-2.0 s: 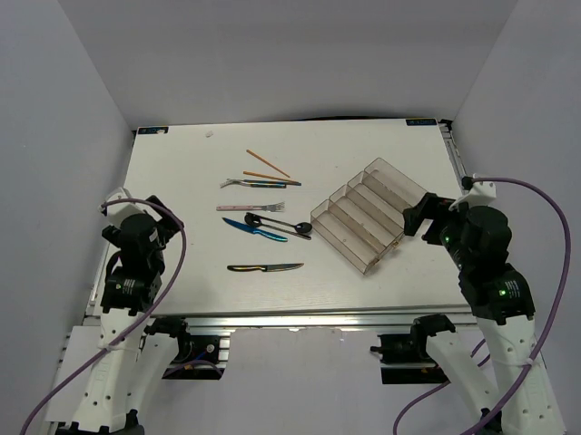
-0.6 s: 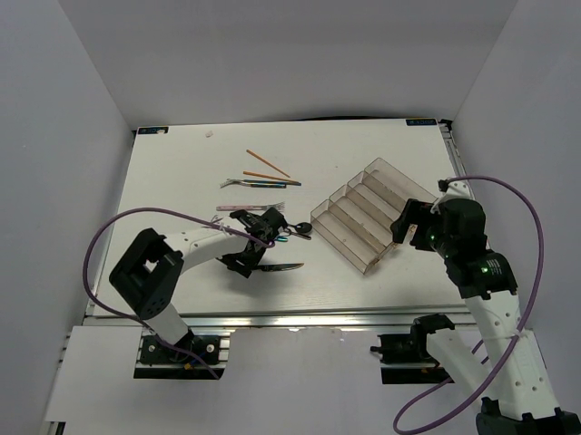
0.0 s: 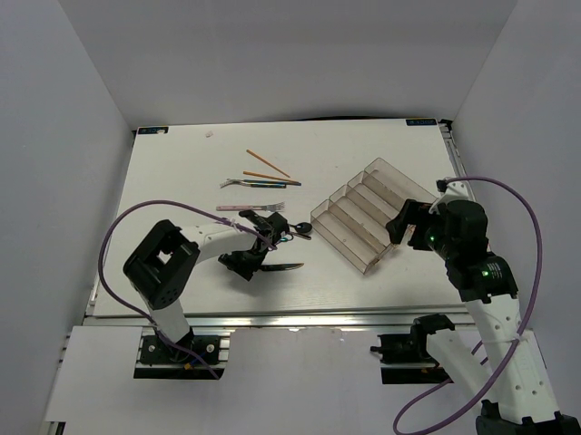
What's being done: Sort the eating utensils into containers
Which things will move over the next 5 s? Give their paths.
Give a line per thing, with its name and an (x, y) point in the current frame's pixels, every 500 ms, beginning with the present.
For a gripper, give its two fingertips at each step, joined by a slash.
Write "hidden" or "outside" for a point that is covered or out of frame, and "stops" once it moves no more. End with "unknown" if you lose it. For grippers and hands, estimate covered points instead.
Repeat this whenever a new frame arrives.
dark metallic knife: (265, 267) (264, 271) (262, 277) (275, 276) (294, 271) (308, 259) (326, 235) (350, 222) (348, 235) (340, 237) (340, 237)
robot's left gripper: (244, 277)/(253, 263) (246, 274)/(248, 271) (246, 272)/(249, 268) (254, 262)/(257, 259) (285, 253)/(288, 250) (296, 242)/(298, 240) (250, 223)/(279, 208) (220, 230)/(253, 223) (224, 236)/(258, 232) (236, 232)/(267, 221) (258, 227)/(275, 215)
robot's right gripper: (388, 224)/(417, 227) (383, 224)/(411, 226) (363, 235)/(386, 233) (332, 256)/(348, 251) (301, 270)/(314, 263) (301, 262)/(301, 262) (331, 230)/(332, 230) (351, 228)/(351, 228) (345, 232)/(357, 223) (339, 209)/(366, 201) (343, 218)/(372, 215)

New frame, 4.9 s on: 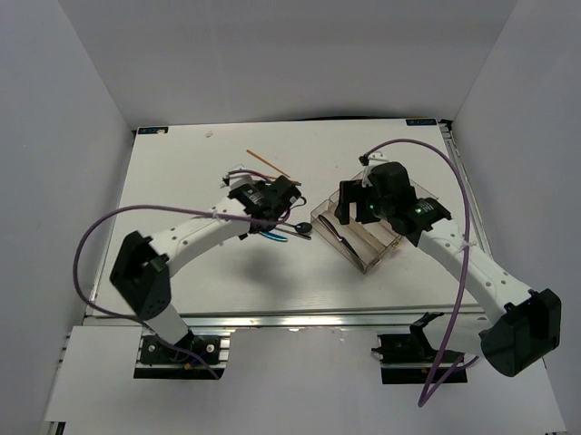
blue metallic knife: (255, 230) (255, 230) (255, 230) (254, 233) (239, 248) (231, 255) (237, 248) (252, 241) (256, 239) (273, 241) (331, 209)
robot's left gripper: (242, 227)/(265, 213) (264, 236)/(278, 226) (262, 241)/(272, 232) (262, 242)/(267, 237) (242, 265)/(245, 261) (236, 265)/(240, 262) (243, 260)/(246, 257) (255, 256)/(258, 253) (260, 251)/(260, 251) (236, 226)/(250, 216) (193, 230)/(216, 223)
robot's right gripper: (336, 212)/(364, 208) (349, 221)/(378, 219) (348, 222)/(376, 219) (346, 223)/(374, 220) (339, 227)/(366, 223) (312, 252)/(332, 245) (272, 269)/(287, 260) (262, 270)/(274, 264) (264, 266)/(264, 266) (287, 251)/(287, 250) (357, 230)/(358, 230)

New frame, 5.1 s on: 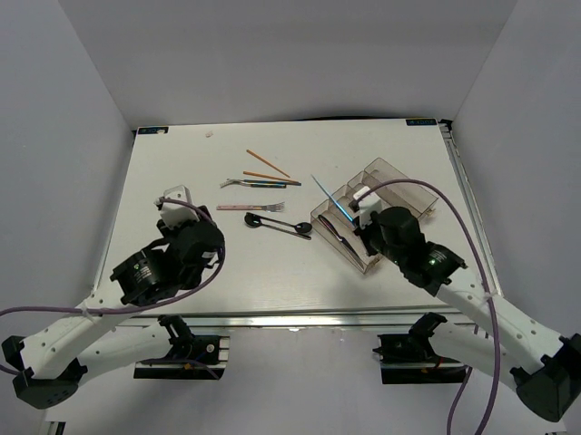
blue metallic knife: (338, 205) (355, 234) (347, 237) stops
black long spoon: (275, 228) (275, 228) (275, 228) (275, 228) (275, 228) (275, 228) (272, 232) (277, 233) (353, 203) (366, 212) (361, 223)
robot's left gripper: (192, 230)/(216, 223) (188, 237)/(221, 230) (189, 237)/(222, 230) (186, 237)/(220, 229) (163, 235)/(197, 222) (156, 236)/(190, 221) stops
robot's right gripper: (357, 230)/(358, 230) (370, 241)/(371, 240) (361, 256)/(378, 233) (345, 231)/(368, 210) (293, 222)/(311, 203) (276, 228)/(284, 217) (273, 234)/(279, 224) (267, 235)/(267, 235) (284, 216)/(284, 216) (361, 199)/(361, 199) (363, 212)/(370, 206)

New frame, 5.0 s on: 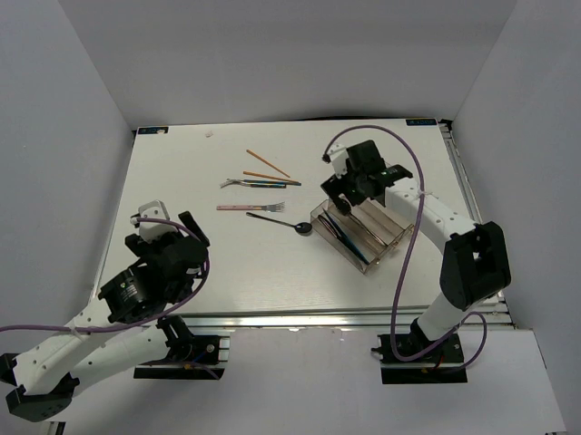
black long spoon: (281, 223) (281, 223) (281, 223) (281, 226) (282, 231) (335, 203) (361, 201) (366, 211) (369, 228) stops
robot's left gripper: (159, 235)/(193, 221) (161, 234)/(194, 221) (161, 234)/(194, 221) (161, 234)/(194, 221) (160, 235)/(194, 221) (157, 235)/(191, 221) (157, 236)/(190, 222) (160, 235)/(193, 222) (171, 233)/(205, 222) (214, 203)/(239, 191) (221, 198)/(238, 183)
robot's right gripper: (337, 206)/(357, 188) (274, 201)/(284, 188) (274, 224)/(281, 213) (281, 228)/(282, 227) (284, 235)/(284, 235) (335, 201)/(335, 201) (361, 204)/(361, 204) (363, 213)/(370, 208) (356, 200)/(380, 186) (349, 191)/(376, 185) (347, 201)/(373, 198)

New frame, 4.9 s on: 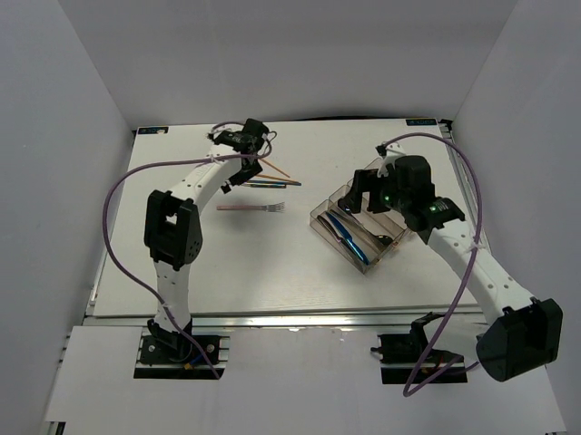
pink-handled fork: (251, 208) (251, 208) (250, 218) (265, 239) (301, 256) (311, 253) (346, 208) (381, 197) (392, 192) (383, 205) (381, 208)
robot's left gripper: (226, 190)/(246, 177) (234, 210)/(247, 195) (239, 218)/(241, 216) (268, 234)/(269, 233) (304, 245)/(305, 245) (312, 243)/(314, 243) (273, 226)/(302, 224) (229, 243)/(258, 245) (234, 245)/(263, 248) (228, 241)/(258, 238) (229, 187)/(248, 170)
robot's right gripper: (345, 199)/(370, 195) (343, 210)/(368, 207) (339, 213)/(363, 208) (309, 240)/(325, 234) (309, 213)/(323, 215) (309, 219)/(309, 219) (336, 175)/(338, 174) (368, 174)/(369, 173) (370, 175)/(371, 174) (360, 179)/(382, 162) (346, 197)/(372, 192)

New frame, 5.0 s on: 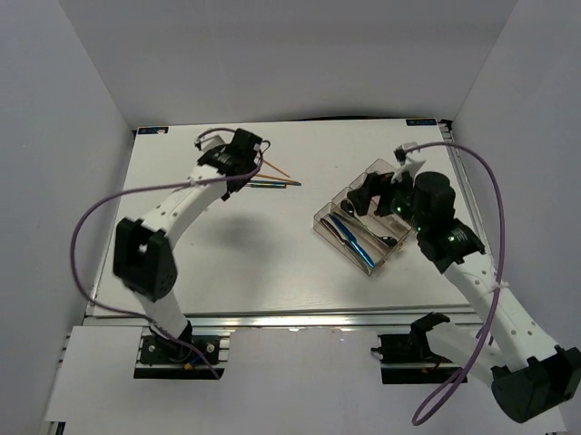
green-handled fork: (253, 185) (253, 185) (253, 185) (253, 185) (252, 189) (255, 199) (268, 220) (270, 226) (288, 217) (334, 203) (376, 194)
robot's left gripper: (226, 190)/(246, 173) (244, 177)/(253, 167) (238, 177)/(243, 169) (239, 186)/(242, 182) (239, 187)/(240, 186) (242, 195)/(243, 194) (270, 221)/(271, 221) (272, 226)/(273, 226) (253, 228)/(274, 215) (179, 221)/(208, 204) (185, 238)/(217, 228)
robot's right gripper: (347, 193)/(374, 187) (339, 220)/(361, 215) (336, 239)/(356, 233) (334, 240)/(353, 234) (334, 241)/(352, 235) (325, 246)/(343, 239) (300, 263)/(316, 247) (286, 264)/(302, 244) (295, 245)/(296, 243) (372, 207)/(374, 205) (391, 208)/(392, 207)

